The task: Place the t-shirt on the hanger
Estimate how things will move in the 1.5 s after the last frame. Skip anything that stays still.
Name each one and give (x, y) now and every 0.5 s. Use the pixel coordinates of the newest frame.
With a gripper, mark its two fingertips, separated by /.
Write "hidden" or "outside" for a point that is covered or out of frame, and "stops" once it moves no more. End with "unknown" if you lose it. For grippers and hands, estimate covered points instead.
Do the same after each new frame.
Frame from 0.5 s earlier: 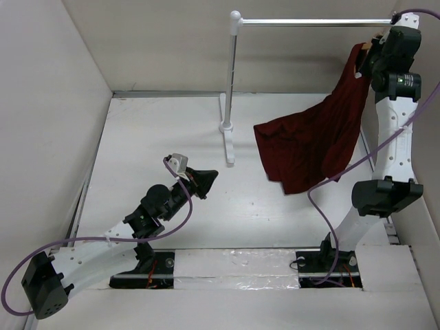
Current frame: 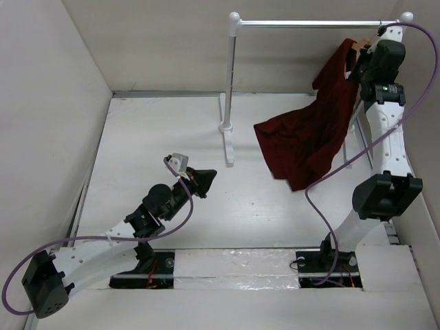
robot's left gripper: (214, 170)/(214, 170) (212, 169)/(214, 170) (202, 165)/(211, 168) (178, 161)/(185, 163)
robot's right gripper: (355, 66)/(359, 67) (355, 65)/(375, 72) (362, 74)/(388, 83) (344, 162)/(371, 149)

